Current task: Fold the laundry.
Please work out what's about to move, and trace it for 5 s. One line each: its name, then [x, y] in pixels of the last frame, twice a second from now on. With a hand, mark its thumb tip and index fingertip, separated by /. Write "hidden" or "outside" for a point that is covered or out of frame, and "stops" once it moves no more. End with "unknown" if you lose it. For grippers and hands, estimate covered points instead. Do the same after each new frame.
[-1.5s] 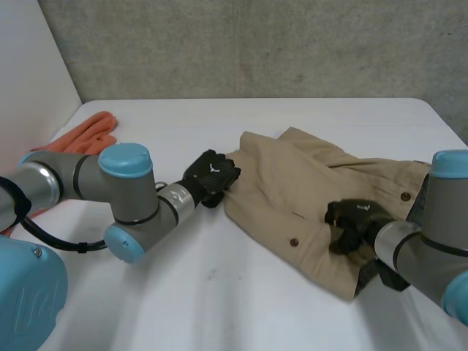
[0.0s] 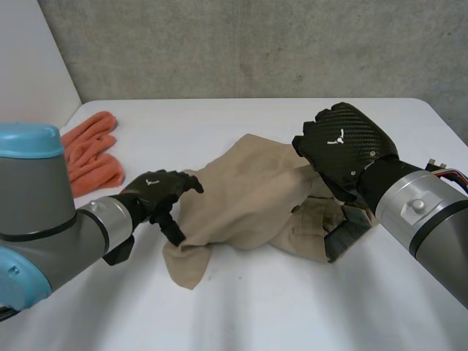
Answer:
khaki shorts: [263, 203] [256, 193] [248, 183] [208, 150] [199, 157] [197, 162] [221, 151] [251, 137] [256, 118] [249, 133] [249, 195]
left robot hand: [181, 241]/[201, 190] [172, 184]/[186, 146] [164, 127]/[170, 102] [161, 29]/[167, 15] [168, 59]/[173, 35] [170, 67]/[173, 45] [161, 73]/[165, 50] [166, 81]/[171, 59] [175, 81]/[183, 56] [172, 148]/[182, 123] [172, 247]/[184, 226]
right robot hand: [316, 172]/[300, 152] [333, 152]/[319, 136] [349, 132]/[338, 120] [350, 45]/[333, 6] [315, 157]/[298, 100] [277, 205]/[272, 151] [295, 148]/[288, 116] [323, 92]/[308, 70] [312, 81]/[300, 60] [315, 149]/[302, 131] [324, 226]/[310, 210]

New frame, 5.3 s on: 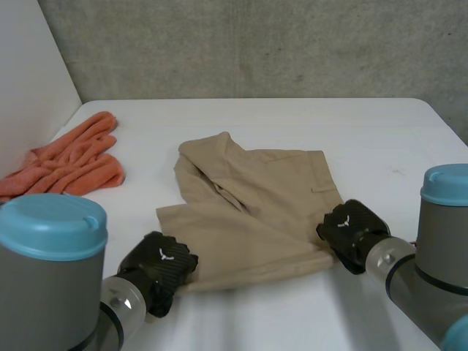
khaki shorts: [252, 218] [252, 214] [252, 218] [252, 218] [252, 219] [251, 220] [249, 221] [249, 222] [248, 223] [245, 226] [243, 230]
left robot hand: [179, 287]/[194, 267] [153, 194]/[183, 137] [179, 199]/[202, 163] [179, 190]/[189, 172] [178, 191]/[191, 167] [172, 193]/[184, 168] [160, 198]/[172, 171] [158, 202]/[172, 169] [164, 203]/[177, 177] [162, 202]/[172, 176] [159, 201]/[166, 175]
right robot hand: [334, 253]/[320, 235] [336, 271]/[322, 254] [336, 276]/[322, 259] [336, 276]/[322, 259] [336, 277]/[322, 261] stops

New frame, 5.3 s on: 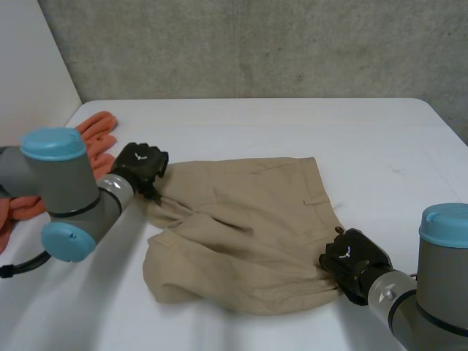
khaki shorts: [241, 232] [241, 233] [241, 234] [241, 235] [241, 236] [240, 236] [240, 237] [240, 239] [237, 237] [233, 235] [236, 222]
left robot hand: [158, 200]/[162, 174] [154, 216]/[166, 190] [156, 216]/[168, 192] [155, 221]/[168, 193] [161, 212]/[173, 190] [137, 199]/[144, 178] [146, 211]/[158, 175] [166, 230]/[185, 174] [172, 280]/[198, 216] [174, 336]/[207, 268] [170, 289]/[186, 252]
right robot hand: [336, 281]/[323, 265] [336, 281]/[323, 265] [336, 283]/[322, 266] [336, 285]/[322, 268] [338, 284]/[325, 268] [339, 284]/[325, 268] [340, 281]/[327, 265] [342, 277]/[329, 262] [342, 258]/[330, 241] [342, 235]/[331, 216] [347, 213]/[334, 194]

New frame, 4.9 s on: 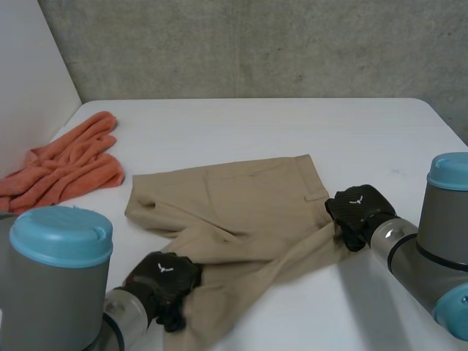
khaki shorts: [234, 234] [243, 173] [232, 84] [230, 75] [249, 179] [254, 252] stops
left robot hand: [181, 322]/[199, 282] [127, 157]/[136, 132] outside [140, 77]/[145, 51] [140, 225]/[149, 203] [128, 269]/[165, 200] [190, 196]/[202, 173] [197, 196]/[208, 178] [200, 200]/[207, 185] [171, 210]/[181, 190] [158, 221]/[170, 196]
right robot hand: [341, 230]/[329, 211] [374, 147]/[355, 124] outside [327, 89]/[317, 69] [329, 205]/[317, 192] [358, 288]/[345, 274] [352, 285]/[338, 271] [352, 286]/[338, 271] [353, 291]/[339, 278] stops

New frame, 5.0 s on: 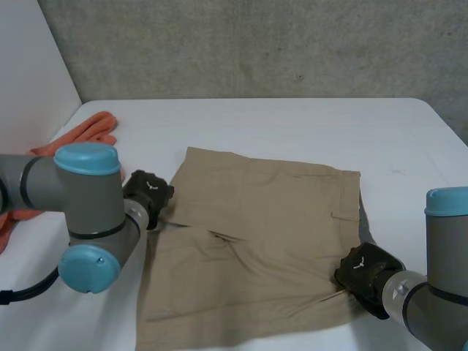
khaki shorts: [252, 250] [252, 246] [256, 230] [265, 198] [269, 185] [275, 183] [278, 185] [278, 185] [298, 186] [301, 191] [285, 199]
left robot hand: [158, 221]/[170, 196] [152, 304]/[180, 234] [171, 276]/[186, 243] [194, 183]/[209, 132] [192, 175]/[206, 112] [187, 203]/[201, 136] [181, 205]/[195, 136] [180, 207]/[193, 138] [179, 201]/[193, 132] [204, 204]/[218, 140] [246, 218]/[262, 163]
right robot hand: [352, 292]/[339, 279] [350, 268]/[337, 254] [351, 250]/[339, 233] [345, 180]/[334, 153] [354, 210]/[337, 164] [382, 206]/[371, 175] [400, 201]/[384, 162] [380, 203]/[369, 177] [347, 173]/[334, 153] [326, 174]/[309, 145] [316, 211]/[296, 167]

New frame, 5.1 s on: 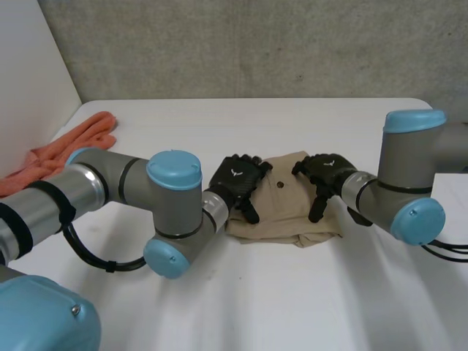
khaki shorts: [282, 201] [278, 199] [274, 196] [292, 189] [342, 174] [393, 160] [423, 153] stops
orange towel: [62, 173] [62, 173] [62, 173] [62, 173] [62, 173] [62, 173] [62, 173] [62, 173] [62, 173] [162, 200] [301, 250]
left robot hand: [254, 221]/[271, 167] [243, 218]/[267, 158] [231, 215]/[263, 148] [224, 215]/[260, 144] [223, 219]/[259, 149] [222, 223]/[258, 154] [222, 225]/[256, 156] [189, 167]/[211, 91] [42, 196]/[60, 151] [133, 201]/[151, 163] [229, 262]/[263, 196]
right robot hand: [314, 219]/[294, 172] [312, 223]/[301, 175] [311, 228]/[307, 178] [330, 222]/[332, 173] [380, 199]/[384, 157] [431, 176]/[436, 141] [465, 174]/[467, 139] outside [307, 236]/[274, 172] [337, 222]/[309, 156] [361, 202]/[339, 135]

